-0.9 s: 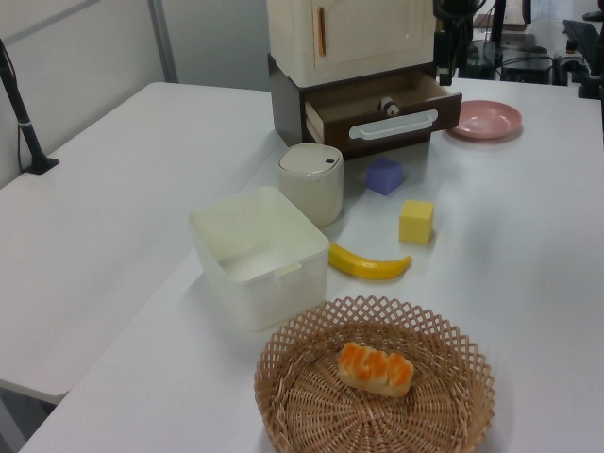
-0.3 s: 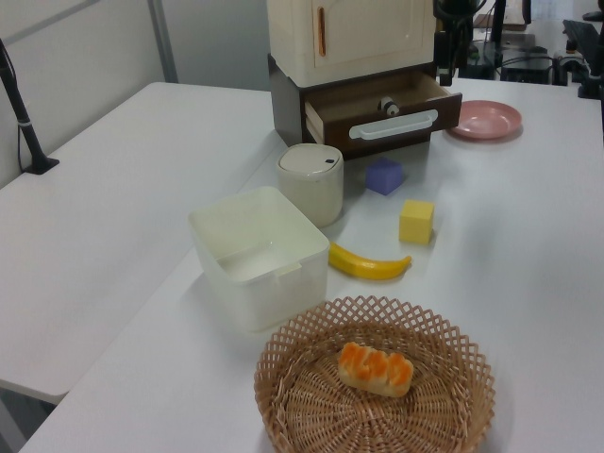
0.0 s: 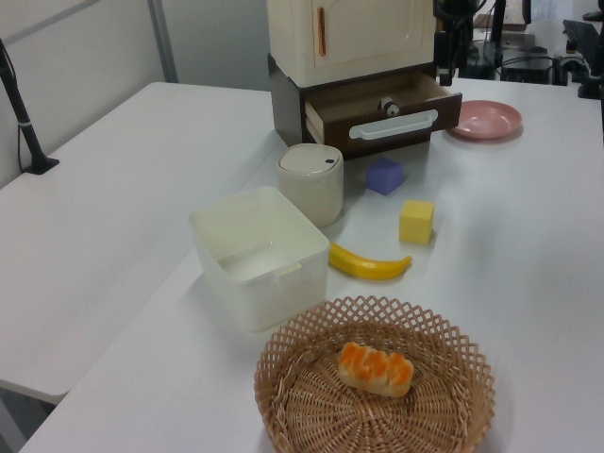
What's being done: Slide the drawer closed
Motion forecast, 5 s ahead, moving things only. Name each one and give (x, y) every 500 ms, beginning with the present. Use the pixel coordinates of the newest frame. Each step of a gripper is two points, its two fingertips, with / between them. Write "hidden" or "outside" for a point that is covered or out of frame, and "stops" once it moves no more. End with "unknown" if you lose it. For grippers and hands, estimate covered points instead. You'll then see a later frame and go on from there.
brown drawer with white handle: (377, 110) (377, 110) (377, 110) (377, 110) (377, 110) (377, 110) (377, 110) (370, 103) (361, 94) (354, 87) (354, 87)
gripper: (460, 70)/(446, 86) (460, 70)/(446, 87) (459, 73)/(446, 91) (455, 86)/(440, 103) (451, 102)/(419, 113) (435, 110)/(409, 116) (396, 144)/(384, 146) (388, 139)/(378, 140) (379, 119)/(370, 119) (374, 115)/(365, 115) (383, 106)/(373, 108)

